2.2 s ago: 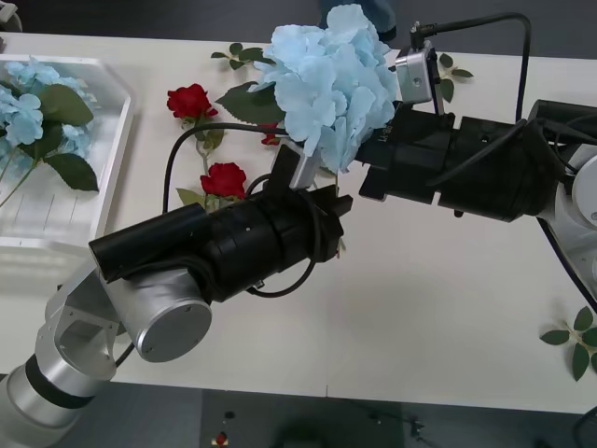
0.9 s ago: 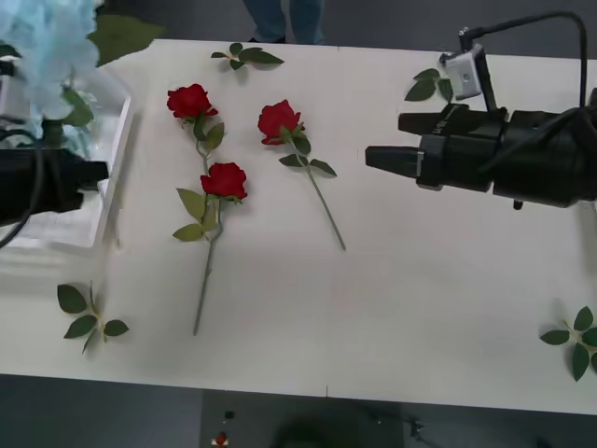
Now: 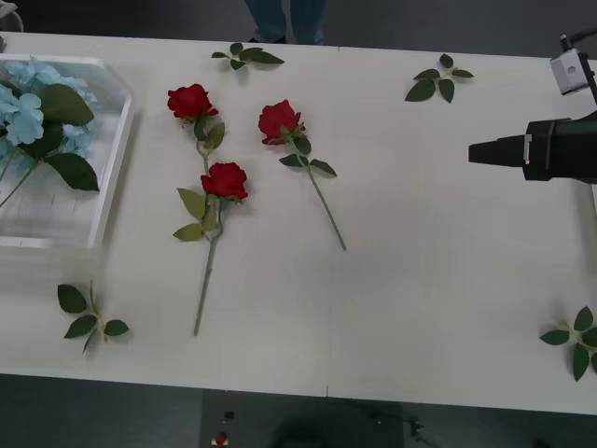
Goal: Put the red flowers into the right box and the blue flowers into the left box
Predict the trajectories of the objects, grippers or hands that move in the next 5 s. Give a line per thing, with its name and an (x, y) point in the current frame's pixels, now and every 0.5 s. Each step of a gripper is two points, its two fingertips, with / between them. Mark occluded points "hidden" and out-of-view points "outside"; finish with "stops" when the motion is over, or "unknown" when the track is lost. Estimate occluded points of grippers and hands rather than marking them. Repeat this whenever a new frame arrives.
red rose with bent stem: (211, 235) (211, 235) (211, 235) (211, 235) (211, 235) (211, 236) (214, 240) (216, 243) (218, 247) stops
robot's left gripper: outside (12, 157)/outside (125, 152)/(69, 144) (171, 143)/(113, 133) (187, 180)/(135, 172) (186, 176)/(136, 170) (204, 171)/(155, 164) (216, 183)/(168, 175) (217, 199)/(170, 191) (213, 203)/(197, 201) (215, 204)/(196, 203)
robot's right gripper: (472, 151)/(497, 145) (507, 178)/(511, 143) (514, 160)/(515, 120) stops

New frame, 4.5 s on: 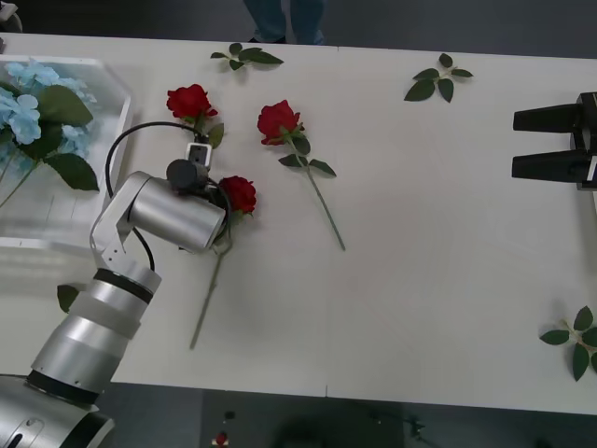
red rose: (198, 149) (198, 149) (198, 149) (193, 159) (181, 193) (174, 213) (170, 226) stops
red rose with bent stem: (218, 249) (219, 249) (220, 249) (219, 253) (212, 272) (200, 296) (193, 310) (193, 310) (193, 310) (193, 315) (192, 327)
robot's left gripper: (213, 203)/(197, 201) (215, 204)/(196, 203) (207, 204)/(207, 204) (201, 210)/(201, 210) (175, 259)/(175, 259) (161, 272)/(137, 271) (163, 216)/(123, 215) (178, 199)/(139, 199) (188, 196)/(140, 194) (191, 231)/(145, 225) (184, 241)/(154, 238)

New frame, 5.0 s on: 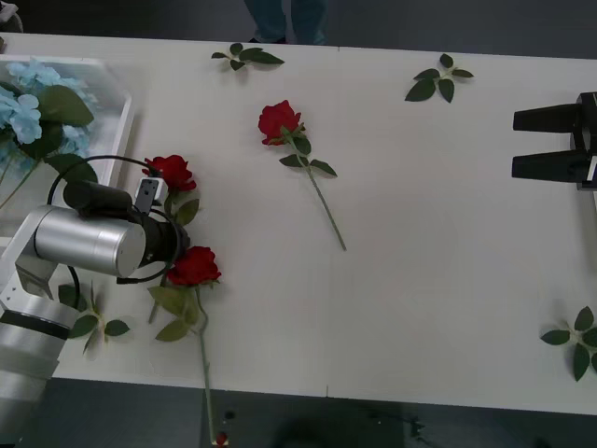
red rose: (170, 226) (167, 210) (147, 166) (164, 96) (261, 83) (266, 63) (298, 54) (345, 58) (343, 63) (354, 78) (353, 81)
robot's left gripper: (184, 241)/(154, 238) (172, 235)/(171, 235) (135, 183)/(135, 183) (173, 118)/(172, 118) (289, 111)/(288, 111) (270, 62)/(270, 62) (309, 46)/(309, 46) (359, 46)/(359, 46) (362, 58)/(361, 58) (380, 91)/(380, 91) (380, 96)/(380, 96)
robot's right gripper: (514, 161)/(514, 121) (514, 161)/(514, 121) (514, 161)/(514, 121) (514, 161)/(514, 121) (514, 161)/(514, 121) (520, 175)/(517, 137) (503, 182)/(484, 155) (436, 215)/(432, 169) (390, 212)/(395, 172) (358, 212)/(369, 177) (334, 207)/(348, 174)

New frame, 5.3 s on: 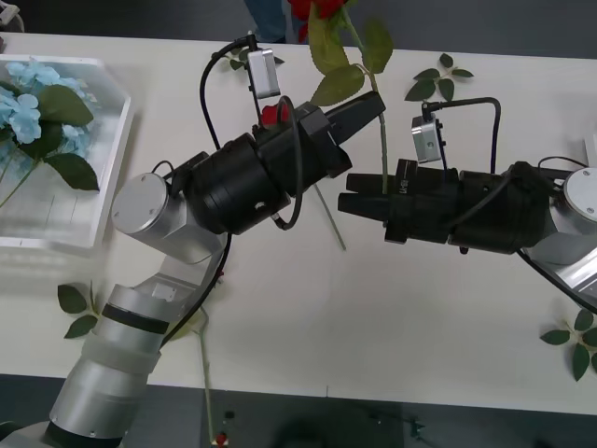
red rose: (353, 82) (357, 81) (381, 63) (550, 47) hidden hidden hidden hidden hidden hidden hidden
robot's left gripper: (380, 96)/(380, 96) (378, 95)/(377, 95) (290, 123)/(281, 120) (200, 175)/(187, 172) (176, 170)/(155, 181) (164, 222)/(131, 227) (188, 254)/(152, 252) (199, 273)/(151, 268) (202, 296)/(153, 288) (201, 306)/(152, 291) (210, 298)/(165, 284)
robot's right gripper: (338, 197)/(344, 182) (341, 189)/(341, 189) (355, 175)/(356, 174) (532, 138)/(532, 138) outside outside outside outside outside (557, 170)/(571, 150) (513, 179)/(507, 145)

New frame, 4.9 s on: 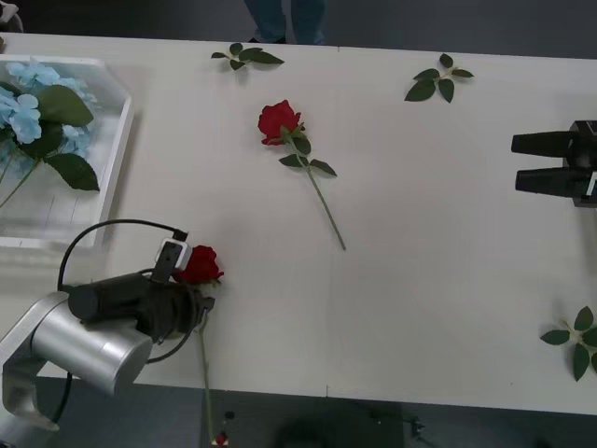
red rose with bent stem: (193, 326) (200, 292) (207, 258) (215, 224) (285, 145) (356, 65) (401, 86) (420, 94) (427, 97) (426, 95) (421, 95)
robot's left gripper: (210, 301)/(164, 286) (196, 287)/(176, 281) (203, 260)/(202, 260) (228, 186)/(227, 186) (287, 32)/(286, 32) outside (423, 17)/(422, 17) (447, 40)/(447, 40) (449, 33)/(448, 33) stops
robot's right gripper: (518, 175)/(513, 144) (506, 187)/(494, 147) (506, 187)/(494, 147) (506, 188)/(494, 147) (506, 188)/(494, 147) (506, 188)/(494, 147) (527, 194)/(510, 154) (457, 216)/(448, 183) (415, 212)/(412, 181) (396, 205)/(396, 184) (394, 196)/(394, 195)

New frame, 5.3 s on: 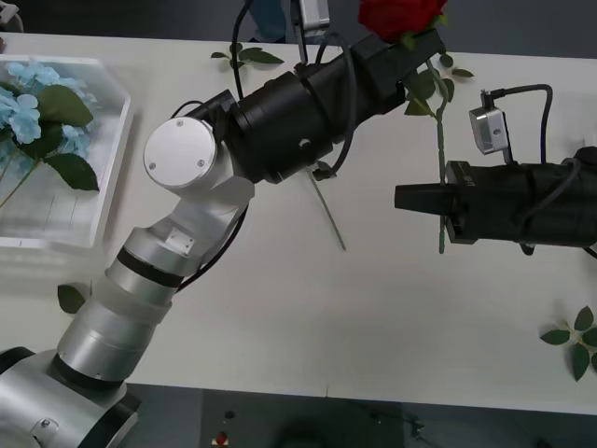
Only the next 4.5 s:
red rose with bent stem: (418, 95) (457, 93) (563, 49) hidden hidden hidden hidden hidden hidden hidden
robot's left gripper: (438, 32)/(423, 39) (292, 96)/(277, 99) (238, 158)/(213, 158) (281, 149)/(251, 161) (285, 108)/(247, 125) (306, 131)/(264, 137) (313, 166)/(274, 172) (314, 181)/(275, 184) (327, 180)/(298, 180) (316, 183)/(290, 181)
robot's right gripper: (394, 195)/(394, 194) (452, 171)/(452, 171) outside outside outside outside outside outside (516, 193)/(528, 164) (499, 185)/(492, 153)

